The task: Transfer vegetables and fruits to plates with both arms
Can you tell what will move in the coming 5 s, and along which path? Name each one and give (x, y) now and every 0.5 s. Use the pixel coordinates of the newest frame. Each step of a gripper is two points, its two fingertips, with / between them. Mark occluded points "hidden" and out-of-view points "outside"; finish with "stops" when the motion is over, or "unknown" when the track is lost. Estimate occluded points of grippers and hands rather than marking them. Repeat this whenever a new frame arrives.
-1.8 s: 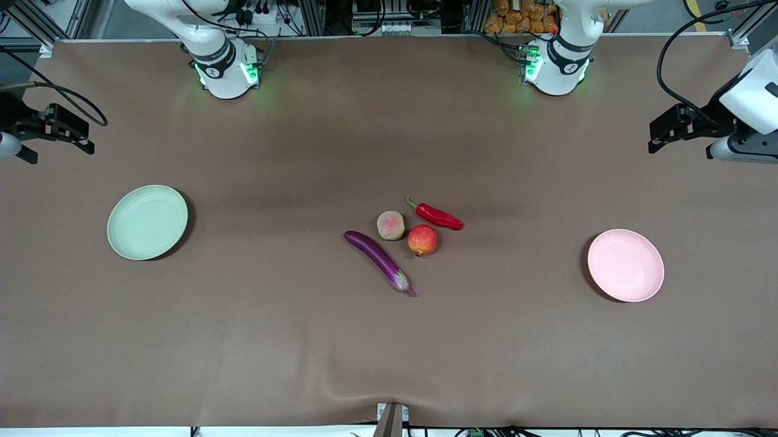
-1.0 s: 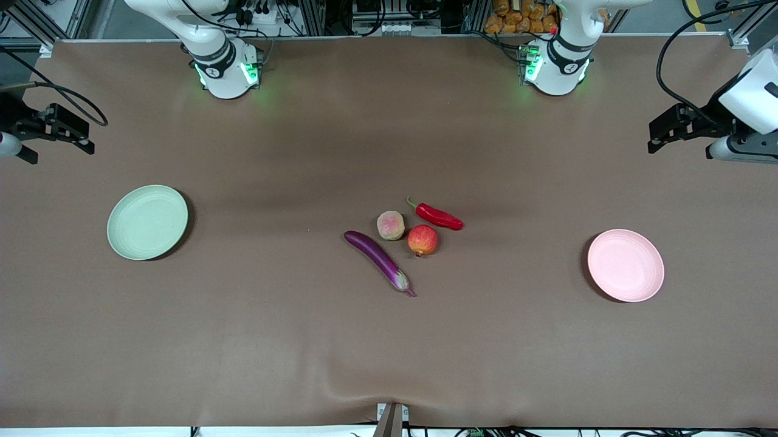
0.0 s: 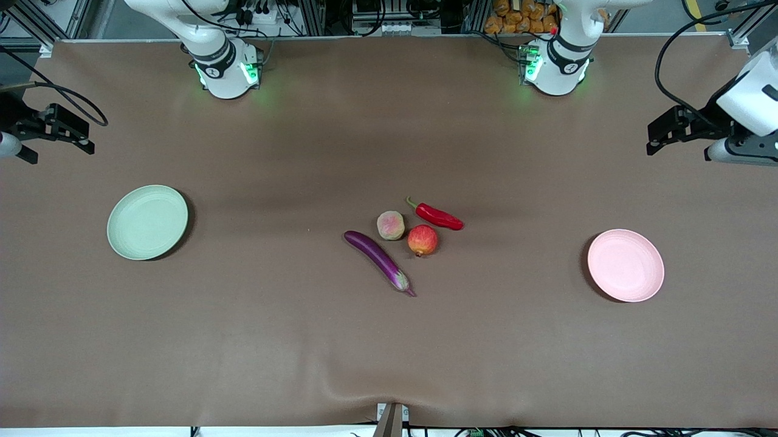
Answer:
robot's left gripper: (649, 153)/(702, 157) (615, 191)/(666, 194) (525, 203)/(572, 205) (496, 204)/(543, 205) (498, 204)/(544, 197) (482, 204)/(520, 188) (469, 216)/(501, 198) (458, 219)/(481, 198) (449, 229)/(463, 203) (446, 230)/(458, 203) (445, 232)/(454, 205)

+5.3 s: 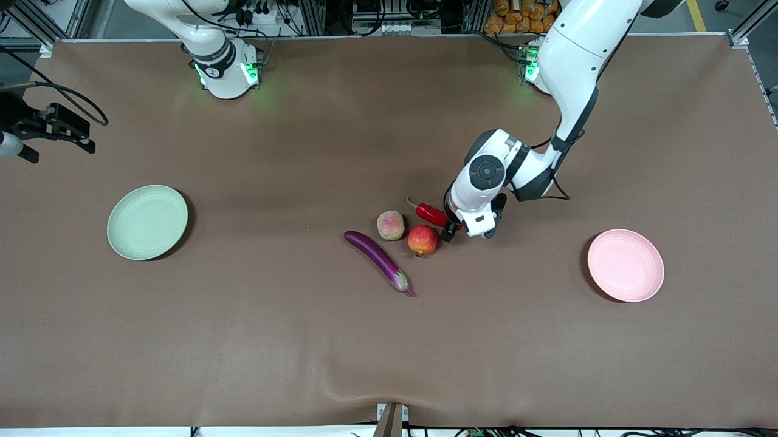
red chili pepper: (438, 216) (438, 211) (439, 206) (481, 217) (546, 233) (620, 252) (632, 257) stops
robot's left gripper: (445, 234)/(455, 207) (448, 228)/(452, 218) (454, 219)/(458, 210) (473, 211)/(477, 200) (618, 260)/(619, 247) (637, 269)/(639, 257) (657, 275)/(659, 265) (649, 272)/(651, 263) (657, 278)/(661, 254) (662, 286)/(667, 257) (650, 300)/(657, 270)
robot's right gripper: (39, 158)/(92, 149) (39, 158)/(92, 149) (39, 158)/(92, 149) (39, 158)/(92, 149) (52, 169)/(102, 160) (114, 187)/(158, 181) (234, 192)/(272, 196) (330, 205)/(364, 214) (356, 216)/(385, 228) (369, 218)/(396, 233) (374, 217)/(401, 232)

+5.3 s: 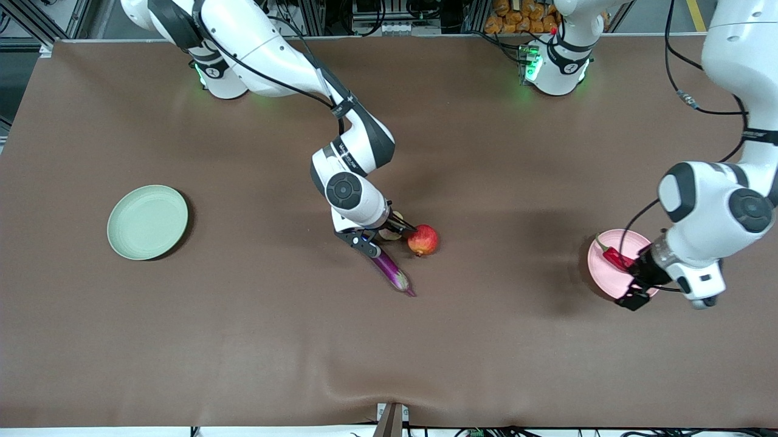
pale pink-green peach: (390, 225) (389, 223) (298, 230) (184, 227) (128, 213) (131, 209) stops
purple eggplant: (378, 260) (378, 260) (378, 260) (378, 260) (378, 260) (378, 260) (378, 260) (379, 263) (387, 267) (458, 274) (548, 283)
robot's left gripper: (621, 304)/(629, 273) (573, 305)/(583, 273) (493, 288)/(509, 259) (425, 278)/(442, 250) (378, 267)/(395, 243) (368, 265)/(385, 243) (370, 267)/(387, 245) (375, 265)/(382, 255) (376, 273)/(383, 262) (452, 280)/(455, 266) (547, 293)/(548, 278)
robot's right gripper: (377, 217)/(403, 232) (377, 215)/(400, 227) (315, 219)/(341, 235) (162, 223)/(192, 232) (108, 207)/(136, 211) (116, 204)/(141, 206) (117, 205)/(140, 208) (117, 205)/(145, 207) (144, 210)/(177, 215) (242, 211)/(274, 223) (351, 225)/(377, 245)

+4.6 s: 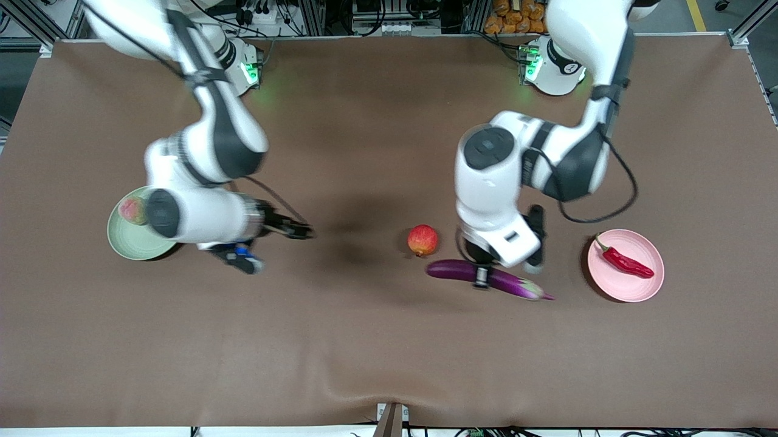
purple eggplant: (485, 277) (568, 284) (590, 274) (615, 267) (617, 269) (619, 269) (621, 266) stops
red pomegranate: (422, 240) (422, 240) (422, 240) (421, 241) (410, 244) (378, 245) (285, 240) (191, 230) (158, 226) stops
robot's left gripper: (483, 286)/(484, 271) (567, 292)/(570, 277) (584, 279)/(591, 267) (609, 274)/(617, 264) (616, 276)/(623, 265) (614, 273)/(621, 263) (611, 279)/(627, 256) (613, 283)/(632, 256) (622, 286)/(641, 258) (629, 277)/(657, 254) (626, 256)/(664, 242)
robot's right gripper: (277, 213)/(308, 228) (374, 228)/(398, 248) (399, 228)/(422, 248) (410, 228)/(432, 247) (414, 229)/(434, 245) (374, 237)/(394, 256) (264, 232)/(291, 245) (161, 224)/(190, 226) (144, 223)/(169, 224) stops

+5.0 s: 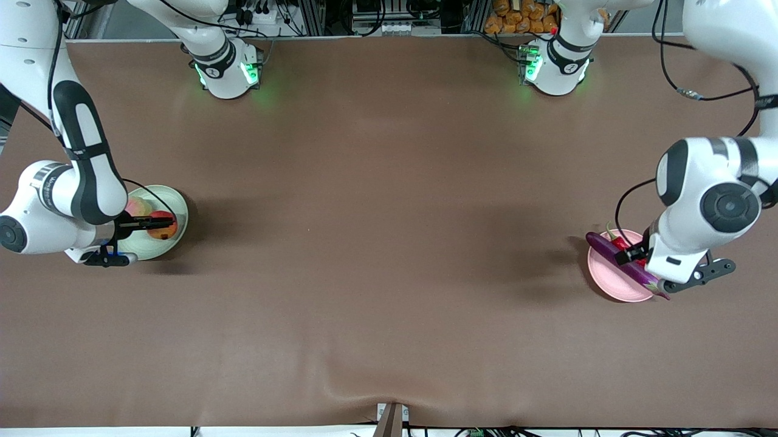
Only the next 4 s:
robot's left gripper: (625, 259)/(663, 244) (632, 231)/(672, 223) (649, 208)/(694, 204) (661, 167)/(712, 164) (661, 140)/(715, 141) (653, 151)/(706, 154) stops
robot's right gripper: (140, 220)/(169, 220) (106, 235)/(140, 231) (53, 234)/(97, 226) (5, 174)/(58, 162) (1, 128)/(58, 120) (18, 127)/(72, 120) (22, 135)/(78, 127) (25, 138)/(81, 130) (27, 141)/(83, 133)

